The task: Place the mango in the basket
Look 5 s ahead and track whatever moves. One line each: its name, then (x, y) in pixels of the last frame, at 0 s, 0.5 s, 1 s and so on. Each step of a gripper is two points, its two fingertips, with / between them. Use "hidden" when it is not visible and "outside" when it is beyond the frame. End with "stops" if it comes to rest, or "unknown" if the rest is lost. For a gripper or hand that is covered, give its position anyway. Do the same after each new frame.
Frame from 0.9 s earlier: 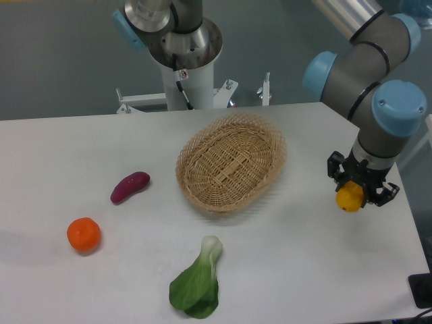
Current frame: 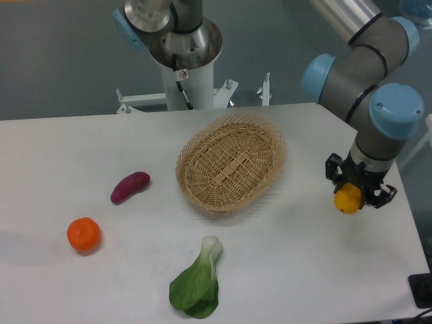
yellow mango: (354, 194) (342, 192) (308, 184) (280, 176) (258, 166) (242, 159) (236, 159) (229, 168) (230, 170) stops
gripper: (357, 203)/(342, 194) (344, 200)/(331, 191) (311, 194)/(299, 185) (277, 184)/(266, 175) (259, 176)/(249, 167) (241, 171)/(231, 161) (235, 169)/(224, 161) (236, 179)/(214, 158) (249, 182)/(222, 160) (280, 190)/(250, 170) (303, 202)/(272, 179)

